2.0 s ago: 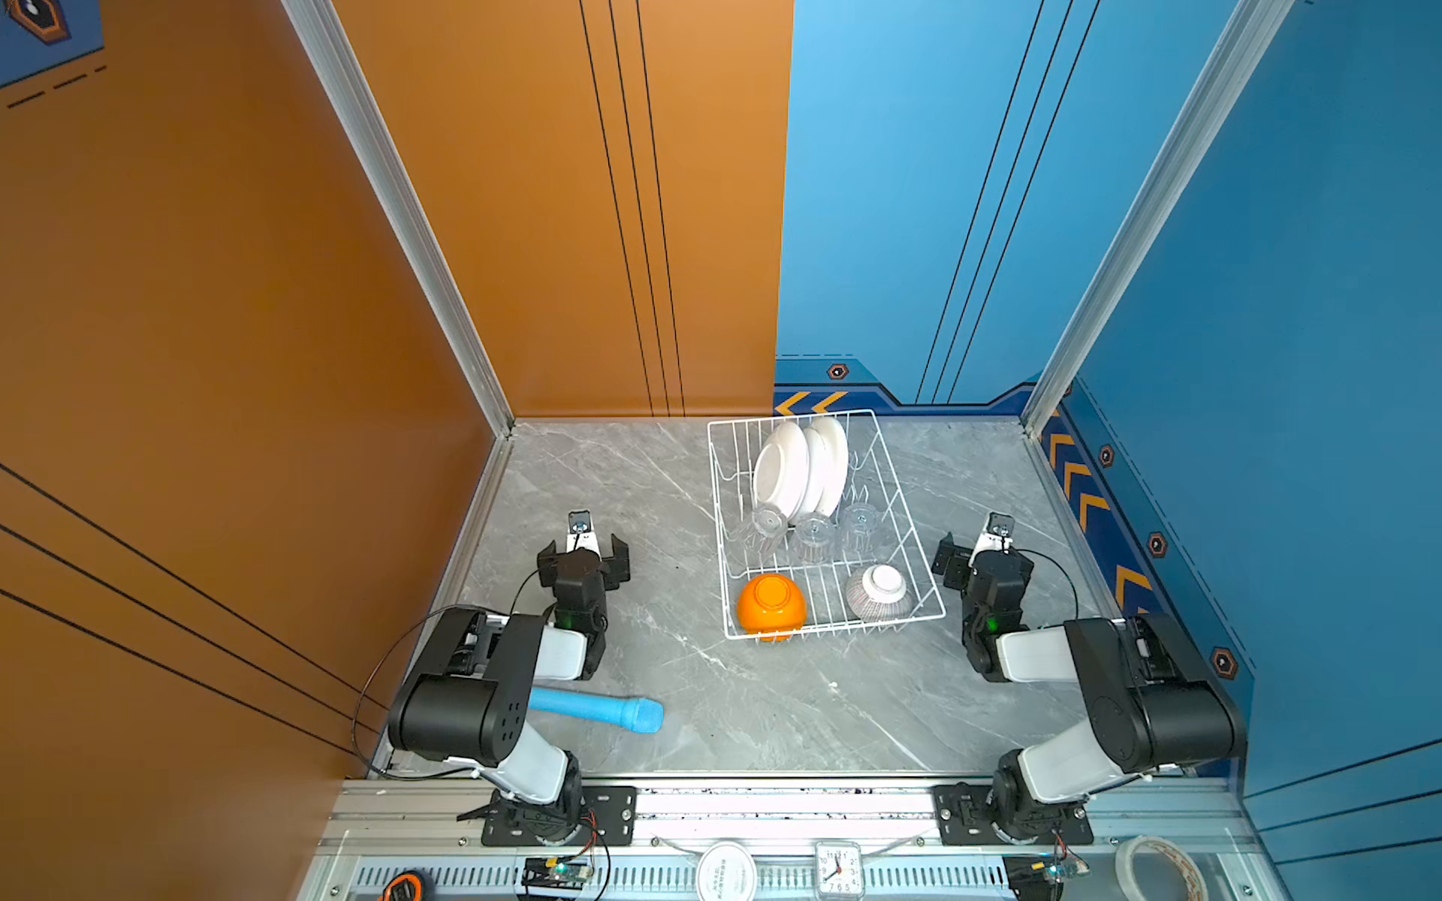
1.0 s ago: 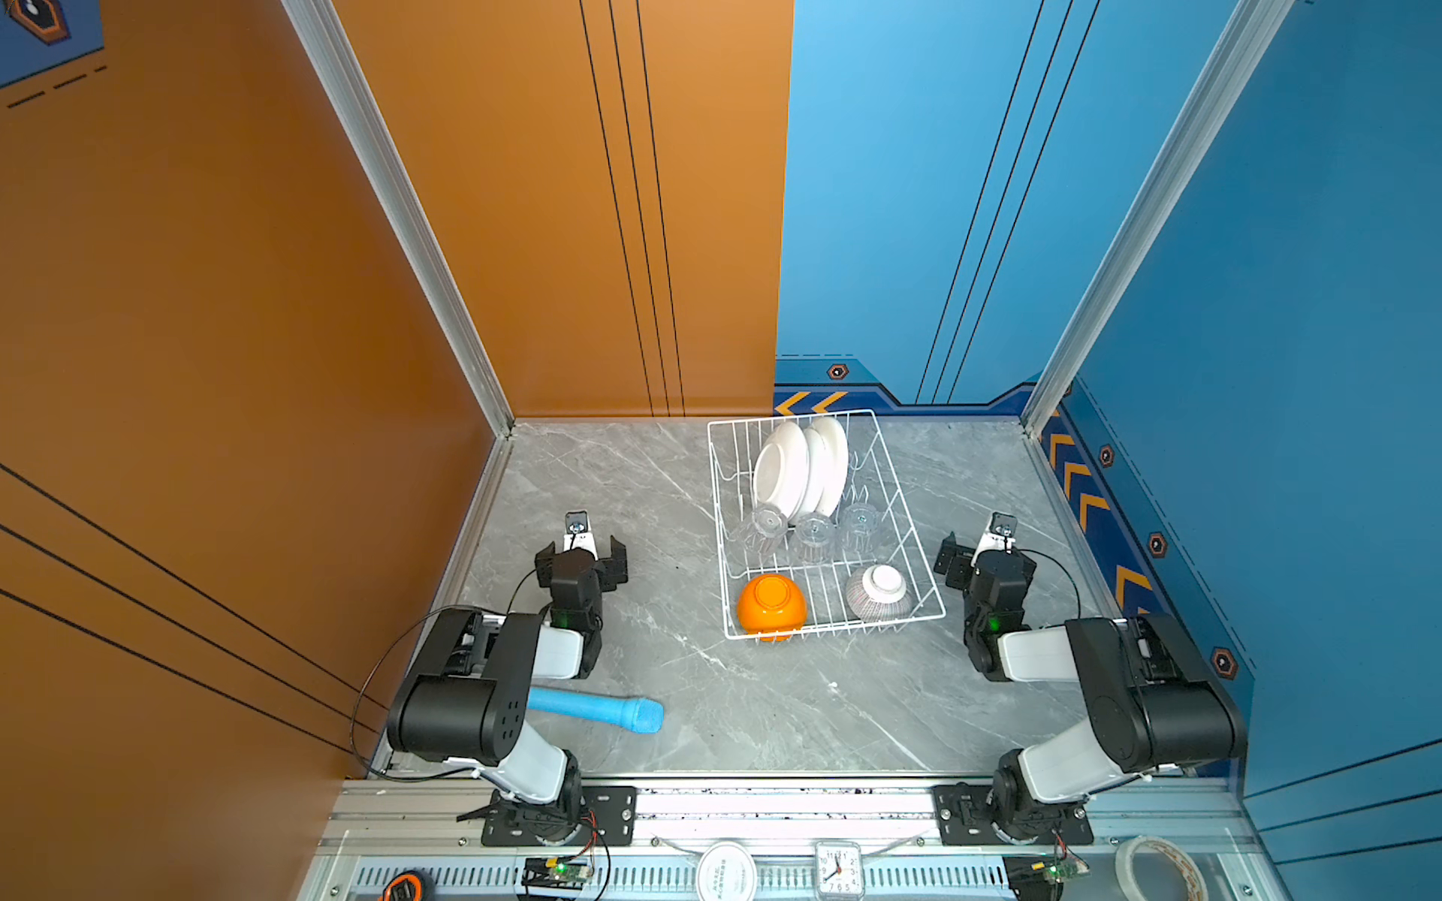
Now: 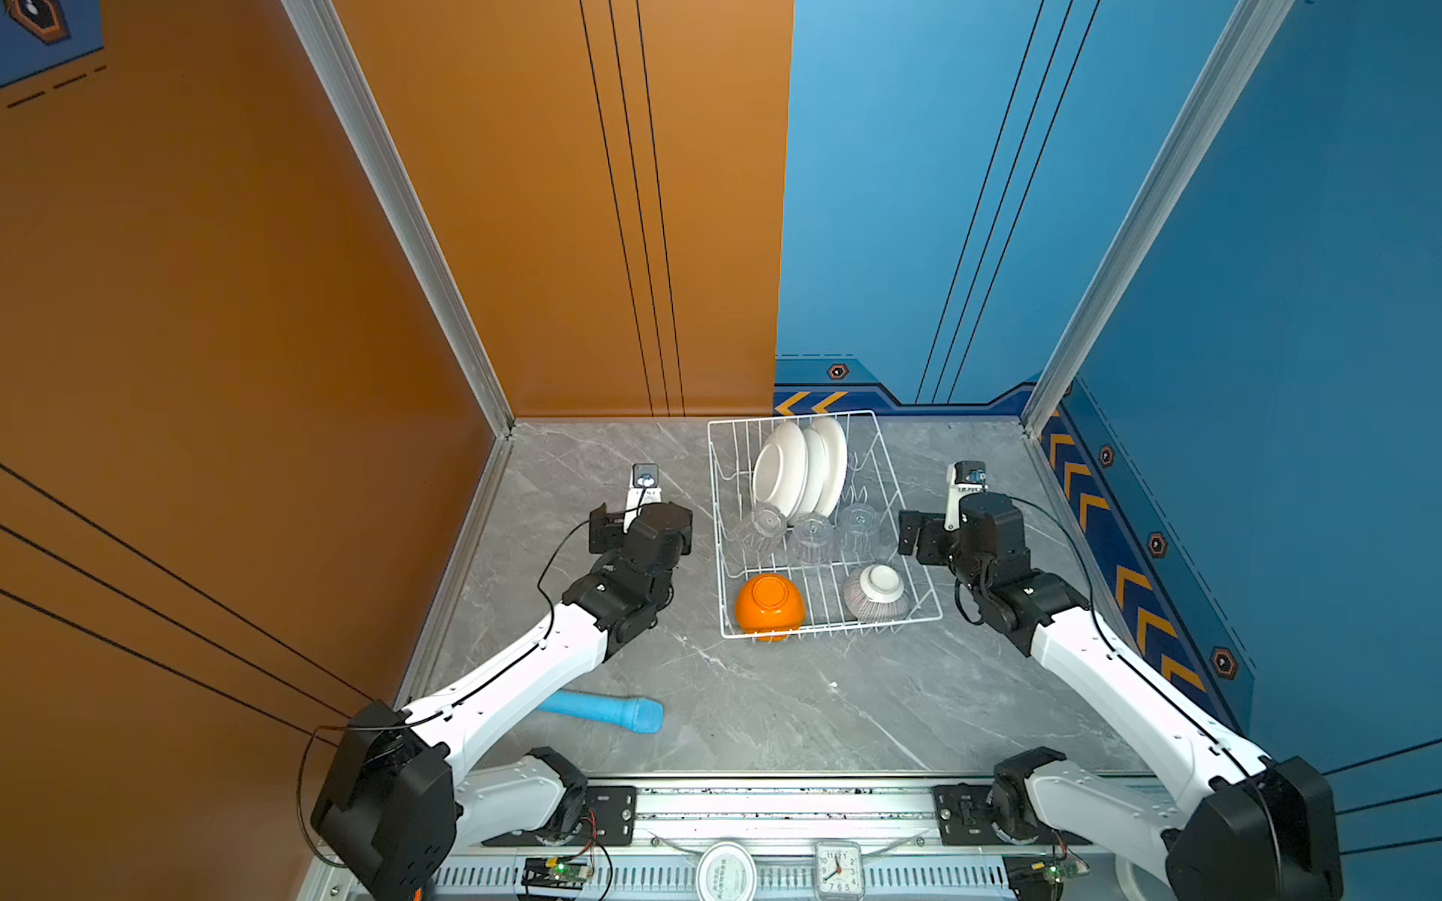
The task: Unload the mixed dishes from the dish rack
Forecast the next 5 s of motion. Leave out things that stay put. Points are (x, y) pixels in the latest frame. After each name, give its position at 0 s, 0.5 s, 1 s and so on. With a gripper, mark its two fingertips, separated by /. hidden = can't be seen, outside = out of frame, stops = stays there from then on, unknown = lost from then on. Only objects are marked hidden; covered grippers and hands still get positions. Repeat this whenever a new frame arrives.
white plate with watermelon pattern: (825, 466) (825, 466) (825, 466) (825, 466) (825, 466) (818, 466) (835, 456) (852, 446) (854, 464) (845, 483) (850, 486)
robot's left gripper: (606, 507)/(667, 506) (654, 515)/(714, 519) (651, 516)/(713, 520) (652, 517)/(714, 522) (657, 518)/(720, 524) (658, 518)/(721, 524) (662, 514)/(725, 522) (710, 519)/(769, 545) (792, 520)/(846, 563) (835, 508)/(880, 543) (840, 499)/(865, 517)
robot's right gripper: (902, 514)/(961, 518) (836, 490)/(877, 492) (830, 465)/(855, 469) (830, 460)/(848, 463) (830, 458)/(839, 459) (823, 455)/(828, 456) (827, 446)/(832, 447) (853, 425)/(858, 426) (863, 446)/(868, 448) (858, 460)/(862, 462) (862, 464)/(865, 467)

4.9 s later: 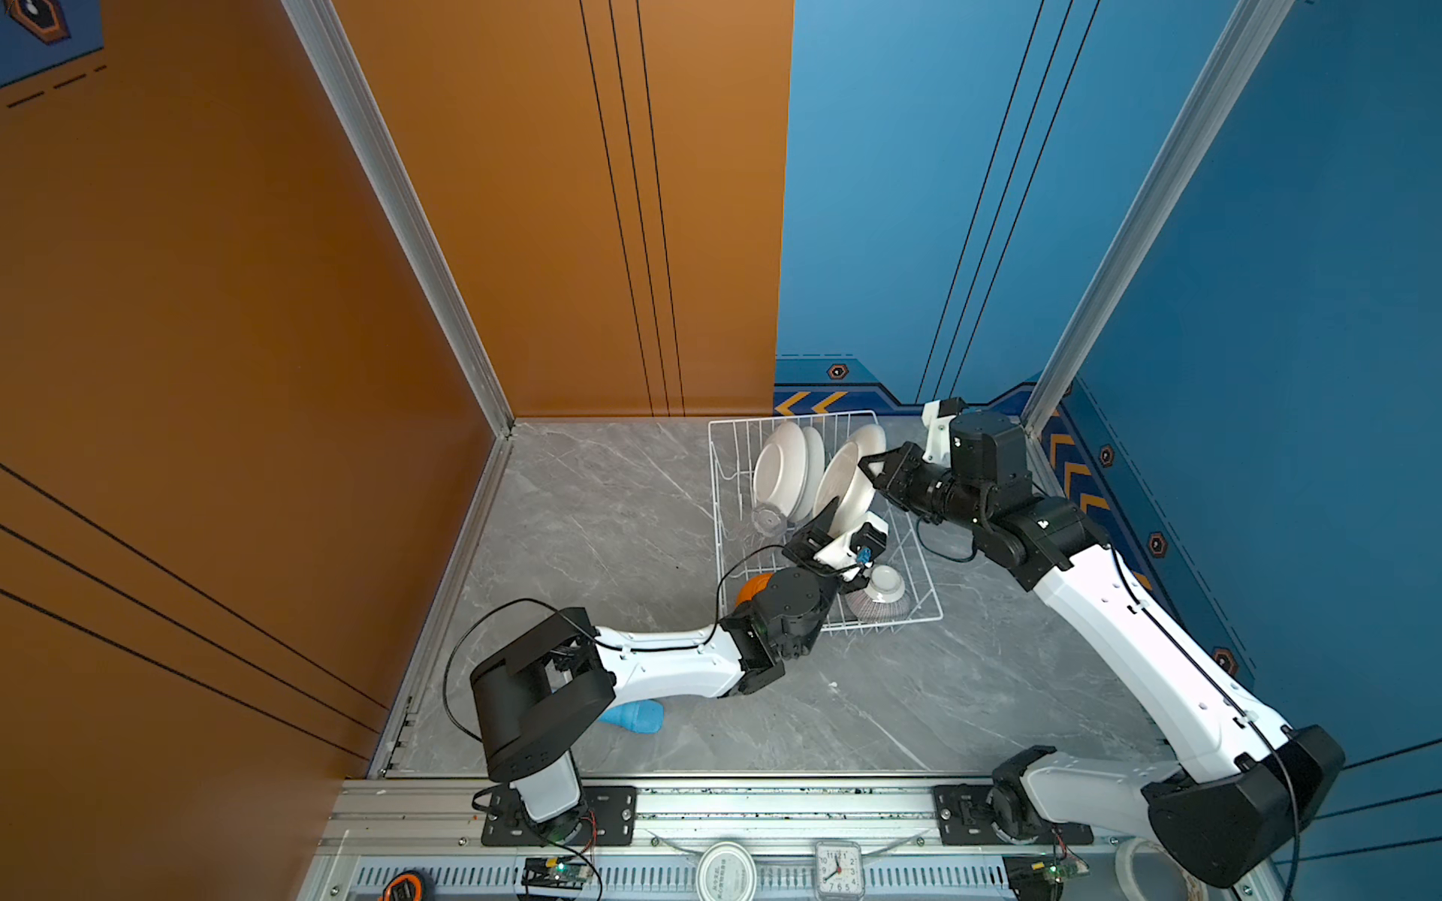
white plate with watermelon pattern: (849, 487) (852, 484) (850, 486) (841, 478) (827, 464) (791, 435) (697, 431) (609, 482) (597, 523) (602, 533) (606, 538)
robot's left gripper: (840, 500)/(867, 520) (839, 500)/(848, 506) (831, 496)/(837, 499) (827, 493)/(832, 496) (811, 484)/(816, 487) (766, 442)/(772, 444) (659, 424)/(666, 424) (567, 481)/(573, 478) (555, 534)/(559, 530) (563, 548)/(567, 544) (566, 549)/(570, 545)
robot's right gripper: (862, 463)/(865, 465) (864, 463)/(867, 467) (866, 464)/(868, 468) (877, 440)/(885, 457) (894, 434)/(903, 450) (892, 449)/(906, 463) (879, 471)/(901, 481) (860, 491)/(885, 497) (854, 506)/(879, 511) (841, 517)/(867, 522) (834, 529)/(861, 533)

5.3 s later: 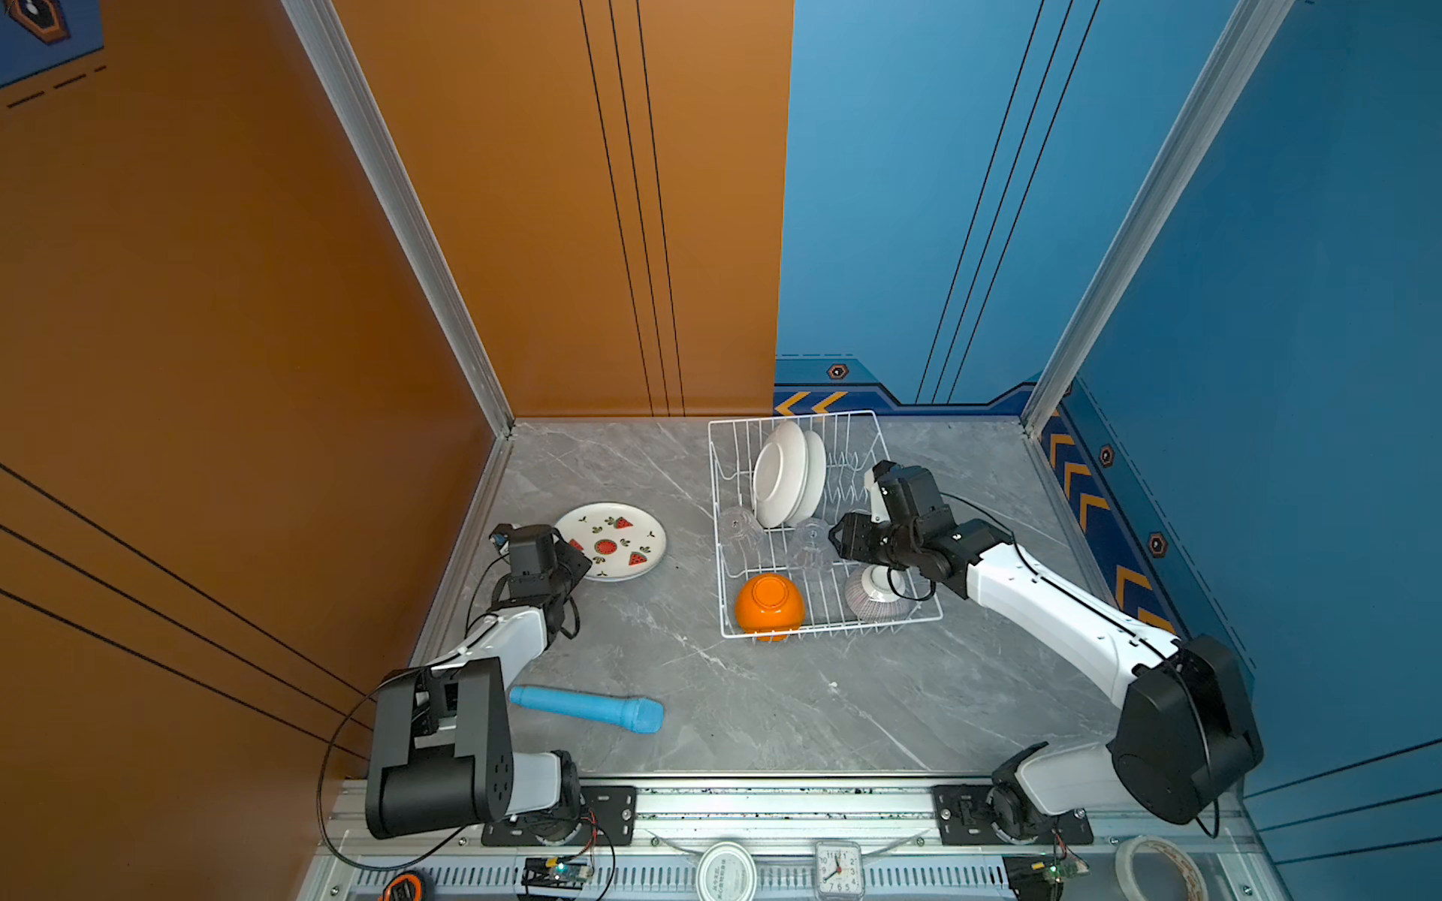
white plate with dark green rim: (804, 475) (804, 475) (804, 475) (804, 475) (804, 475) (804, 475) (803, 474) (803, 469) (810, 456) (830, 439) (847, 433)
robot's left gripper: (564, 563)/(575, 550) (552, 581)/(588, 543) (596, 562)/(643, 536) (634, 541)/(691, 534) (639, 540)/(698, 535) (653, 529)/(711, 527) (656, 530)/(714, 528) (657, 530)/(715, 528) (658, 530)/(717, 529) (659, 527)/(718, 526) (669, 523)/(727, 524)
robot's right gripper: (830, 536)/(857, 541) (828, 539)/(853, 544) (821, 504)/(845, 510) (822, 486)/(837, 490) (816, 475)/(829, 479) (808, 472)/(820, 475) (806, 467)/(811, 468) (807, 459)/(810, 460) (810, 450)/(813, 451) (817, 433)/(820, 435) (848, 422)/(850, 423)

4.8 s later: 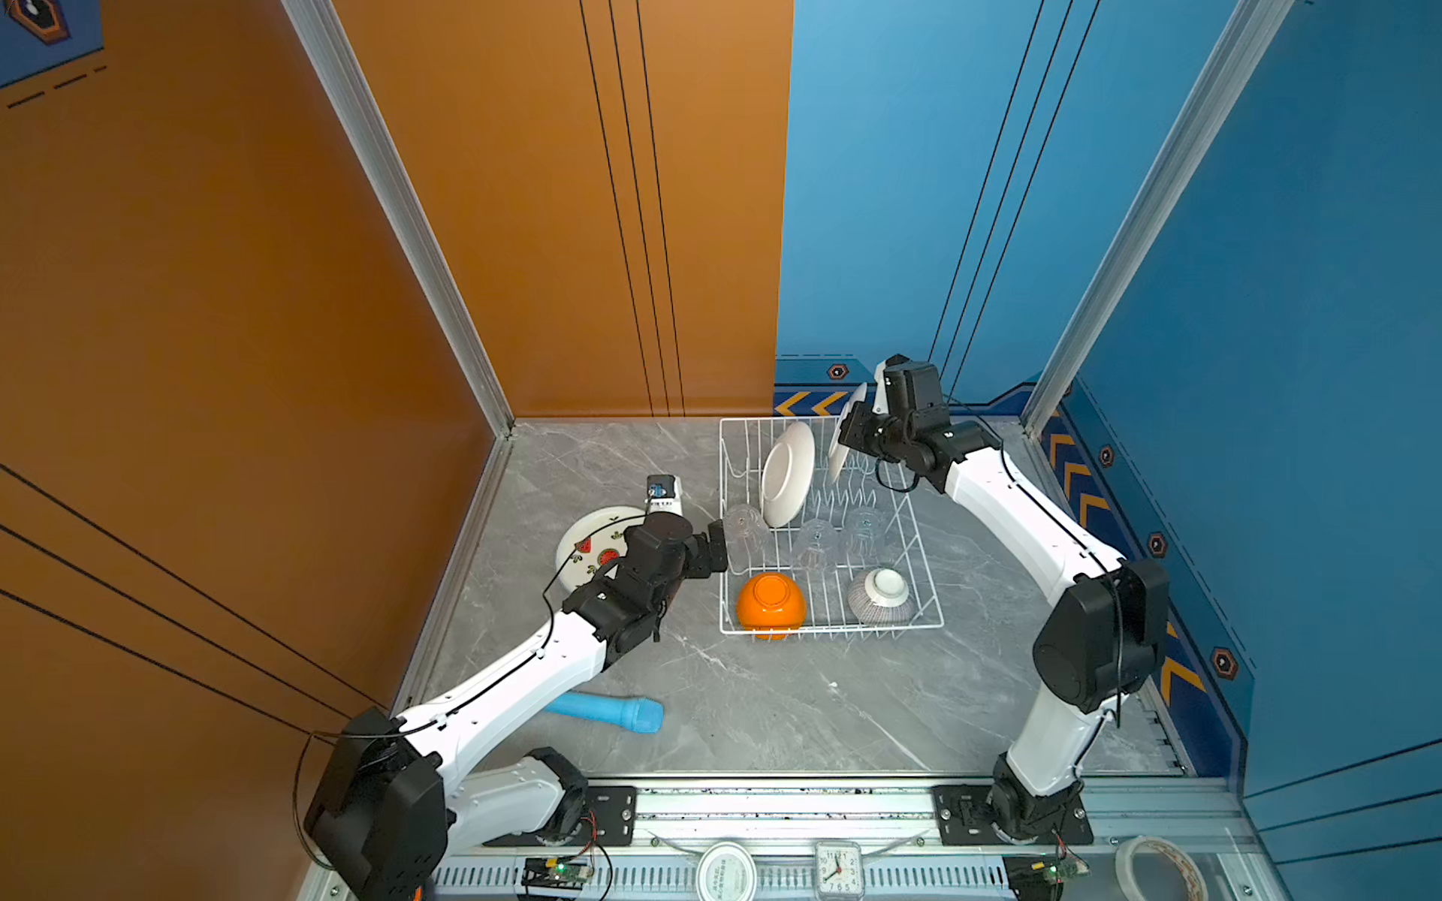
white plate with dark green rim: (847, 432) (847, 435) (829, 460) (827, 473) (825, 471) (827, 469) (825, 470) (817, 467) (808, 463) (782, 445) (704, 428)
robot's left gripper: (663, 525)/(721, 524) (694, 512)/(752, 522) (749, 504)/(804, 532) (787, 491)/(843, 526) (790, 486)/(827, 504) (799, 489)/(810, 494) (792, 491)/(800, 495) (791, 494)/(797, 497) (781, 485)/(785, 486) (768, 475)/(772, 476) (691, 452)/(695, 452)
robot's right gripper: (842, 425)/(845, 426) (845, 427)/(848, 428) (828, 456)/(831, 457) (827, 468)/(830, 469) (828, 466)/(830, 467) (826, 464)/(827, 466) (823, 468)/(825, 469) (823, 470)/(826, 473) (856, 435)/(863, 447) (871, 444)/(880, 460) (859, 485)/(881, 503)

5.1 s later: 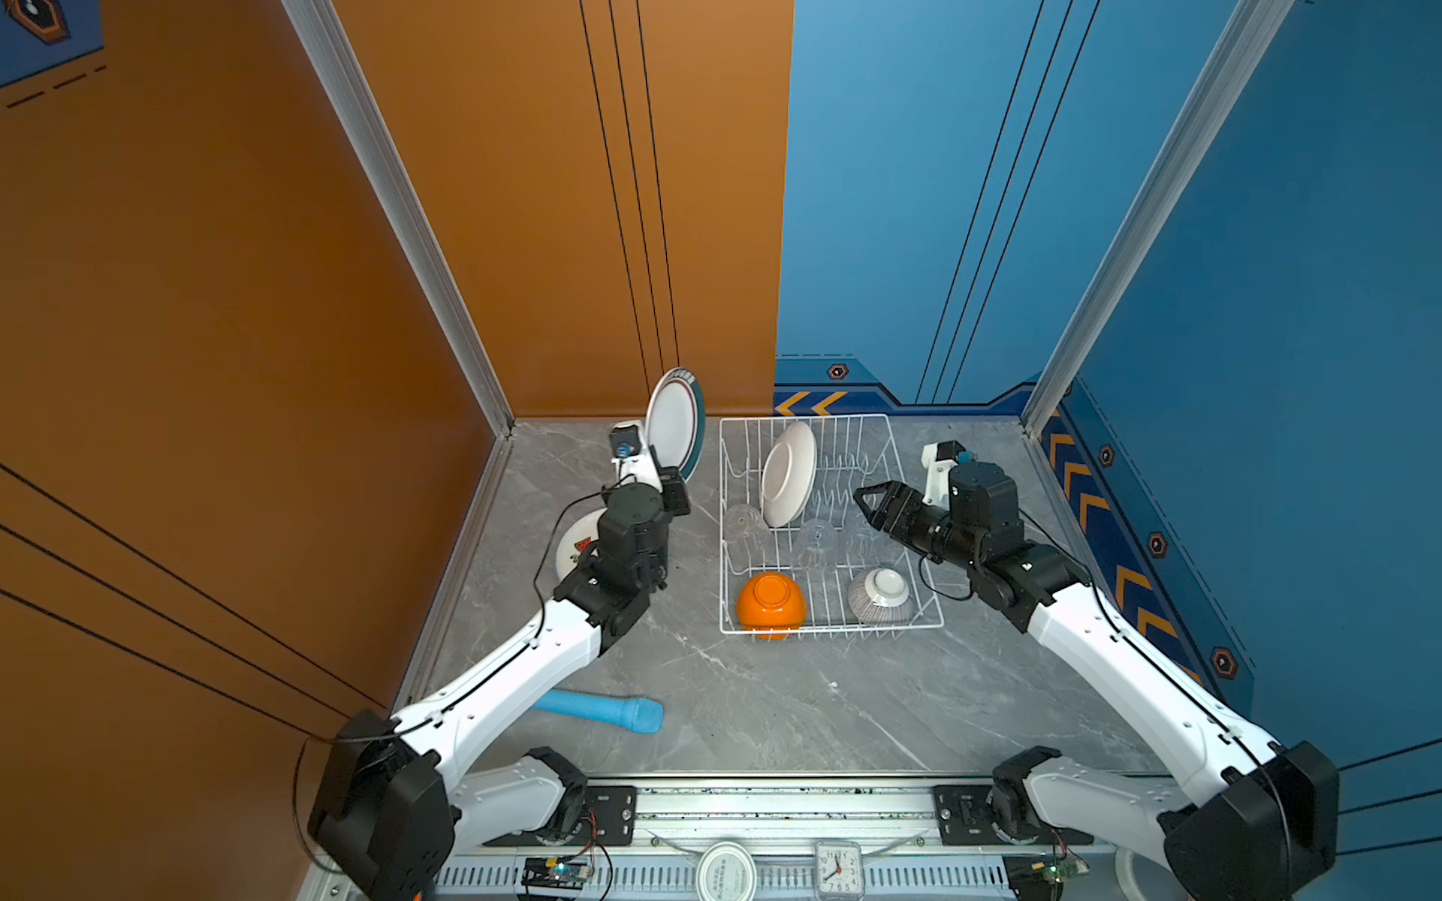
white plate with dark green rim: (674, 426) (595, 497) (596, 524) (603, 542) (609, 554) stops
robot's left gripper: (651, 450)/(655, 450) (558, 532)/(561, 530) (572, 549)/(574, 547) (578, 565)/(579, 563) (572, 588)/(590, 561) (577, 609)/(610, 567) (609, 592)/(648, 559) (610, 541)/(660, 518) (626, 512)/(677, 492) (650, 496)/(700, 478) (681, 492)/(730, 476)
robot's right gripper: (856, 494)/(881, 510) (844, 528)/(874, 539) (835, 533)/(866, 544) (825, 536)/(856, 547) (823, 534)/(854, 545) (823, 524)/(853, 537) (811, 516)/(836, 527) (804, 484)/(822, 493) (795, 479)/(807, 486) stops

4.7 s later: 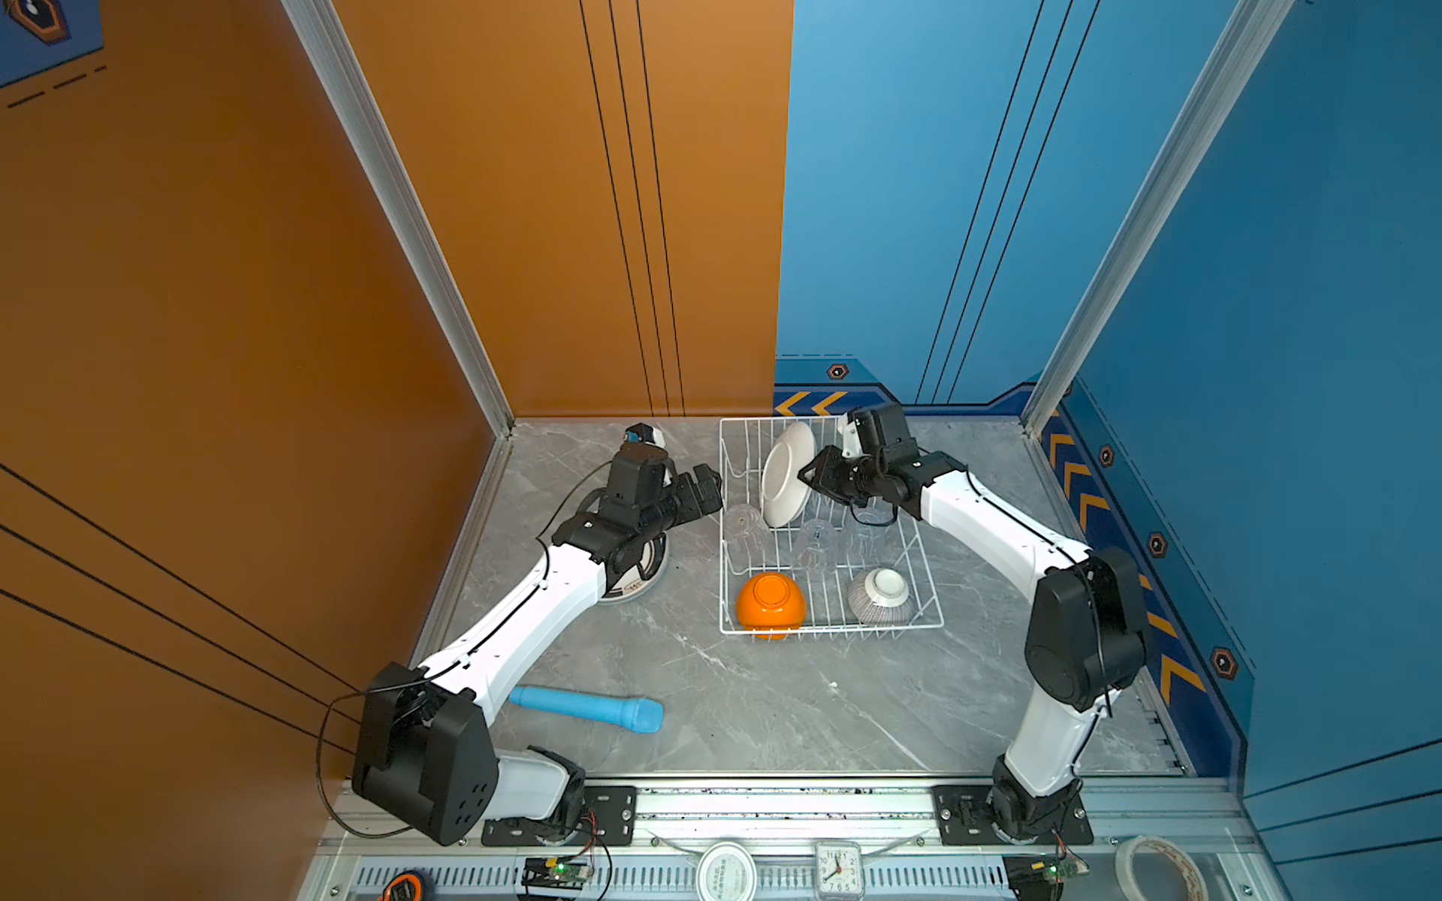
white plate: (789, 473) (789, 473) (788, 473) (786, 469) (786, 463) (786, 460) (795, 447) (805, 438) stops
robot's left gripper: (669, 495)/(719, 479) (692, 495)/(742, 480) (701, 499)/(751, 485) (701, 500)/(751, 486) (698, 510)/(748, 496) (695, 504)/(747, 495) (703, 478)/(755, 480) (751, 476)/(801, 496) (766, 470)/(810, 489) (773, 458)/(812, 474) (787, 456)/(815, 468)
robot's right gripper: (800, 475)/(813, 482) (798, 477)/(811, 484) (791, 471)/(804, 477) (790, 465)/(795, 468) (784, 452)/(786, 454) (782, 444)/(784, 445) (792, 428)/(794, 429) (803, 420)/(806, 421) (813, 427)/(815, 429) stops

